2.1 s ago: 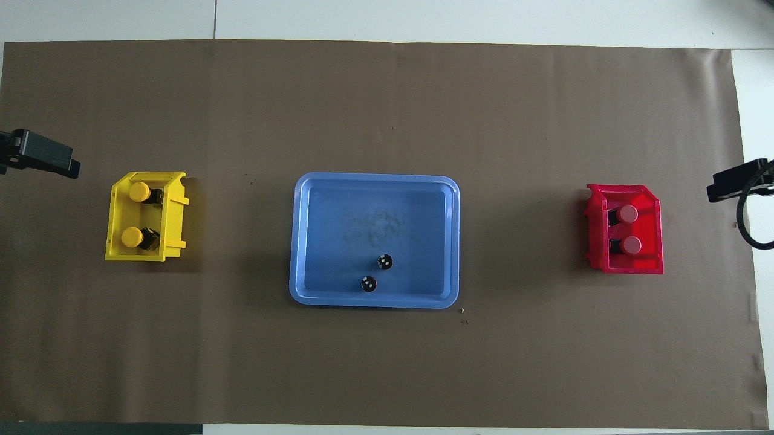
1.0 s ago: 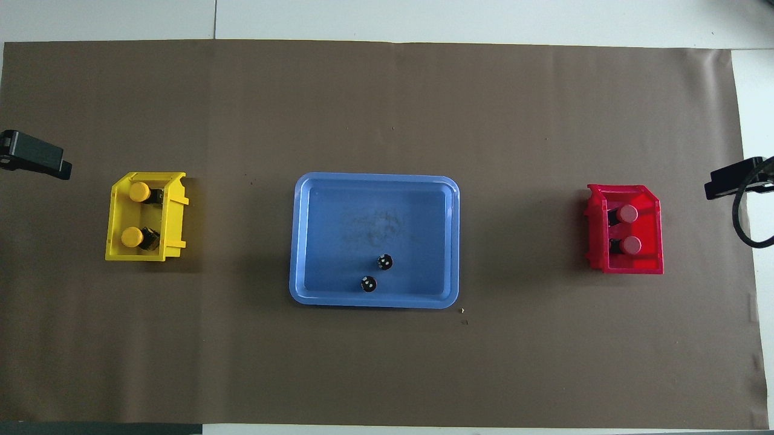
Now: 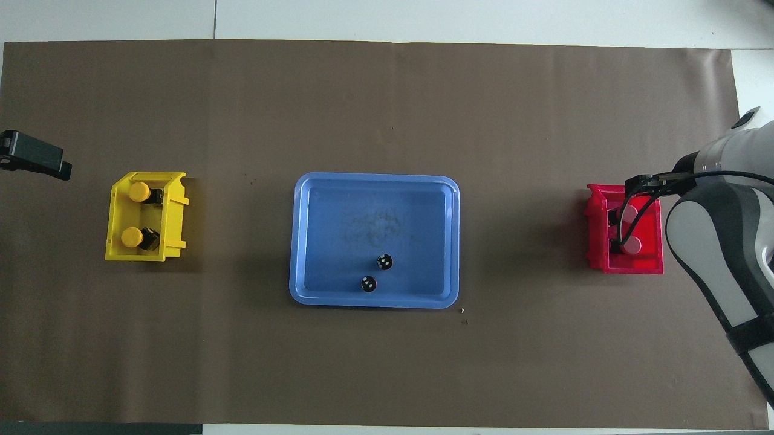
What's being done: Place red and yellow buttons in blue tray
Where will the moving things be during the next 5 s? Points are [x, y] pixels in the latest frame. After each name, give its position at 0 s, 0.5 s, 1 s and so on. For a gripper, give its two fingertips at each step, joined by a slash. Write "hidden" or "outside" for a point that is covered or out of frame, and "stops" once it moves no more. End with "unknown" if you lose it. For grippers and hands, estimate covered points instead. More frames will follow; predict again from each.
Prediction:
red button: [624, 215] [624, 215] [624, 215] [624, 215] [626, 212] [608, 198] [550, 167] hidden hidden hidden [393, 211]
robot's left gripper: [62, 170]/outside [62, 170]/outside [62, 170]/outside [62, 171]/outside [62, 171]/outside [63, 171]/outside [91, 181]/[24, 176] [132, 184]/[81, 181] [138, 179]/[101, 177] [145, 185]/[108, 184] [155, 192]/[121, 190]
robot's right gripper: [662, 189]/[628, 190] [647, 198]/[616, 199] [644, 204]/[616, 205] [640, 205]/[614, 207] [634, 207]/[614, 209] [649, 188]/[627, 191] [521, 158]/[498, 157] [407, 190]/[386, 187] [400, 205]/[380, 202] [414, 204]/[381, 199] [556, 170]/[501, 167]

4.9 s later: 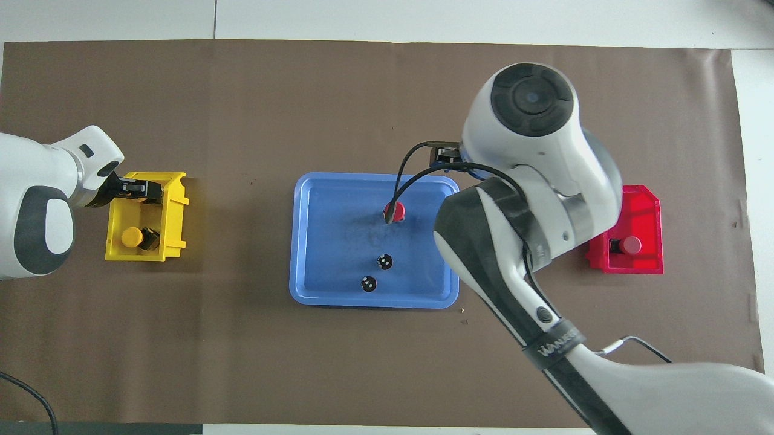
red button: [626, 245] [626, 245] [626, 245] [626, 245] [626, 245] [629, 242] [636, 230] [602, 193] hidden hidden hidden
yellow button: [145, 193] [144, 193] [128, 182] [215, 176] [331, 203] hidden hidden [346, 211] stops
robot's left gripper: [154, 191]/[119, 189] [150, 193]/[130, 192] [108, 177]/[86, 176] [242, 163]/[221, 168] [339, 201]/[319, 207] [358, 207]/[333, 214] [304, 193]/[255, 199] [129, 169]/[72, 166] [112, 201]/[67, 197] [135, 211]/[99, 208] [141, 223]/[105, 222]
robot's right gripper: [495, 173]/[444, 167] [650, 211]/[601, 215] [661, 225]/[624, 229] [646, 228]/[616, 232] [640, 234]/[610, 237] [639, 240]/[612, 244] [633, 242]/[616, 245] [634, 181]/[613, 184] [454, 187]/[436, 185] [450, 199]/[432, 198] [446, 211]/[428, 210]

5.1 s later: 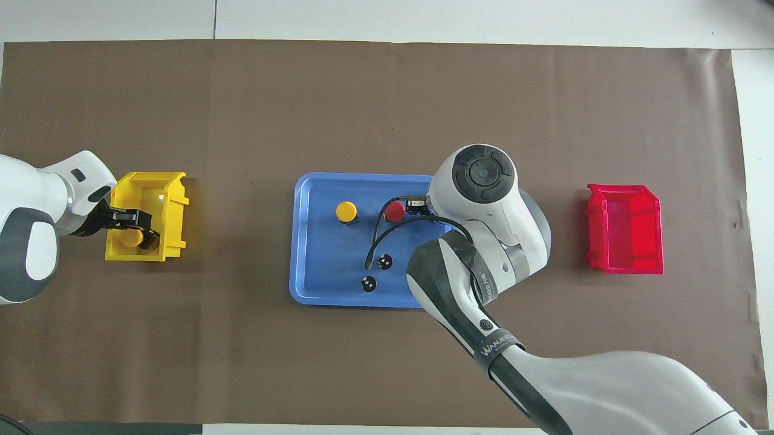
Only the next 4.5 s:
yellow button: [140, 238] [140, 238] [140, 238] [140, 238] [133, 229] [167, 218] [272, 217] [306, 220] [313, 219] [313, 216]
robot's left gripper: [143, 223]/[108, 222] [147, 223]/[113, 223] [149, 227]/[115, 226] [149, 232]/[116, 232] [140, 233]/[120, 234] [110, 188]/[86, 190] [280, 202]/[259, 206] [317, 212]/[297, 216] [321, 210]/[290, 216] [262, 186]/[210, 199]
robot's right gripper: [446, 211]/[428, 210] [460, 200]/[419, 197] [603, 184]/[548, 177] outside/[737, 204] outside/[737, 205] outside/[741, 206] outside/[739, 206] stops

